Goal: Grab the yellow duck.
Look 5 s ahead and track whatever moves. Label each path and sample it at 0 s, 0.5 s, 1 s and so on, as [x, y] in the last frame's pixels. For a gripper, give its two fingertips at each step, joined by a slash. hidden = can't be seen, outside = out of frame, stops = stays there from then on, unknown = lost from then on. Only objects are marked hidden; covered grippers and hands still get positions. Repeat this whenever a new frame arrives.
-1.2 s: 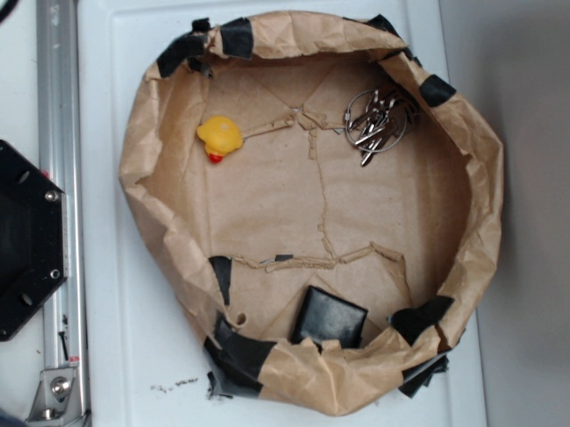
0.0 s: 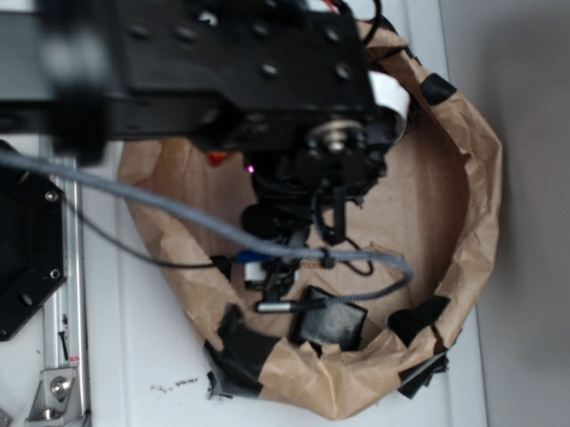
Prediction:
yellow rubber duck: [220, 138] hidden hidden hidden [222, 168] hidden [222, 165] [221, 161] [221, 155] [222, 160] [208, 169]
robot's right gripper: [263, 148]/[267, 237] [252, 147]/[232, 218] [236, 130]/[217, 178] [233, 136]/[227, 165] [248, 152]/[248, 178] [234, 139]/[231, 183] [271, 89]/[261, 165] [261, 94]/[246, 170] [232, 129]/[223, 196] [226, 145]/[225, 192] [221, 157]/[219, 197]

